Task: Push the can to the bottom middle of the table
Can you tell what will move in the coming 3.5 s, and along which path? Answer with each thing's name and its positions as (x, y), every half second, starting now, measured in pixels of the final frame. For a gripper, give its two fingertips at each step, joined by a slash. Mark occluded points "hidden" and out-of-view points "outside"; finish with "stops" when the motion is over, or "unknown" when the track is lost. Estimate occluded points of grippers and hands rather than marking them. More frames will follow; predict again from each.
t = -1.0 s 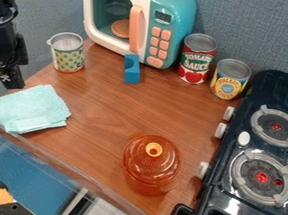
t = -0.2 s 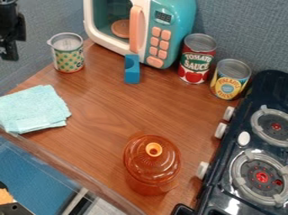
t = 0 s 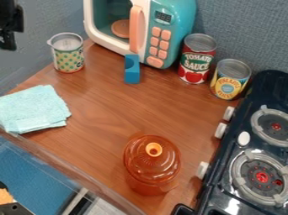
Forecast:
green and yellow dotted can: (68, 53) (68, 53) (68, 53) (76, 58) (82, 70) (88, 88) (91, 104) (95, 121)
black robot gripper: (10, 49)/(19, 31) (26, 46)/(37, 30) (41, 48)/(55, 33) (52, 59)/(70, 42) (59, 70)/(79, 52) (59, 84)/(81, 64) (53, 91)/(78, 72) (48, 99)/(76, 79)

